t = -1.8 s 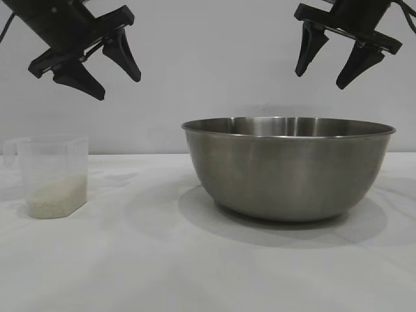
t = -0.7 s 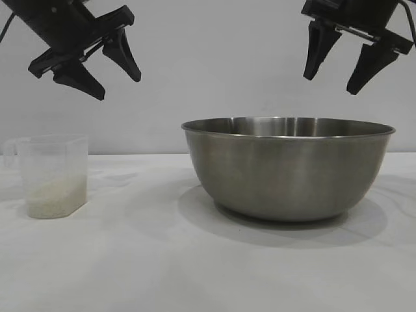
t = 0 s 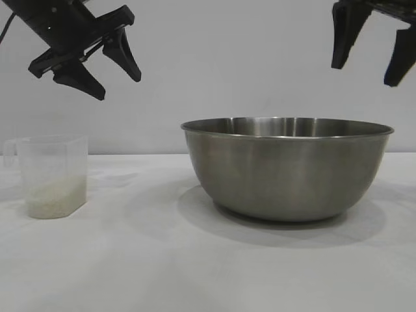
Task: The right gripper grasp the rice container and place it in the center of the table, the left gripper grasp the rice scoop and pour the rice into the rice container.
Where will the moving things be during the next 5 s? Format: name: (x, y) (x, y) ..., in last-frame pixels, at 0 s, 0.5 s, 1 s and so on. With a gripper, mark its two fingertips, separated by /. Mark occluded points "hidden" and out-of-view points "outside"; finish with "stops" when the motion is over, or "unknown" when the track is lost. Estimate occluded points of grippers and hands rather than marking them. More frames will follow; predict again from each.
stainless steel bowl: (288, 165) (287, 165) (256, 167) (225, 169) (221, 170) stops
right gripper: (336, 68)/(390, 85) (335, 110)/(385, 128) (321, 126)/(352, 136) (308, 141)/(318, 144) (288, 129)/(321, 138) (314, 89)/(356, 95) outside outside outside outside outside

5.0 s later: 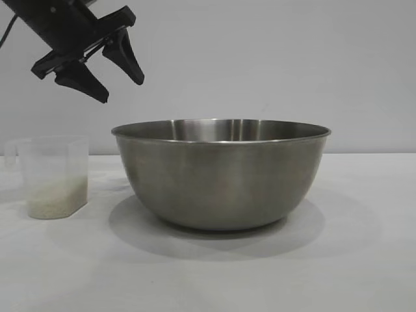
left gripper: (106, 101)/(142, 83) (82, 44)/(118, 30) outside outside outside outside outside outside outside outside outside

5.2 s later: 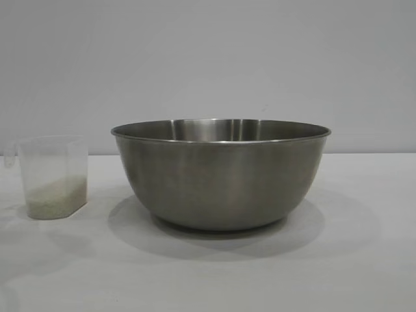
clear plastic measuring cup: (53, 175) (53, 175) (53, 175) (53, 175) (53, 175) (57, 157) (62, 134) (93, 104) (147, 68) (195, 38) (196, 54)
left gripper: outside outside (3, 165)/(0, 155) (12, 172)/(0, 159) (24, 169)/(12, 149) (39, 148)/(28, 128) (53, 122)/(45, 107) (92, 86)/(86, 75) (154, 41)/(149, 35) (210, 4)/(207, 1) (222, 22)/(223, 13)

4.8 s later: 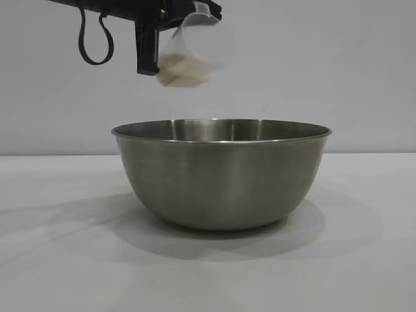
clear plastic measuring cup: (196, 51) (194, 61) (194, 77) (196, 79) (198, 76) (203, 76) (202, 42) (183, 21) (107, 73) (79, 133) (70, 163)
left gripper: (220, 17)/(220, 8) (227, 33)/(228, 24) (229, 48)/(233, 39) (233, 51)/(236, 42) (237, 52)/(242, 40) (241, 47)/(246, 36) (215, 23)/(217, 14) (184, 7)/(184, 1) (121, 55)/(119, 51) (95, 109)/(93, 105) (78, 146)/(64, 136)

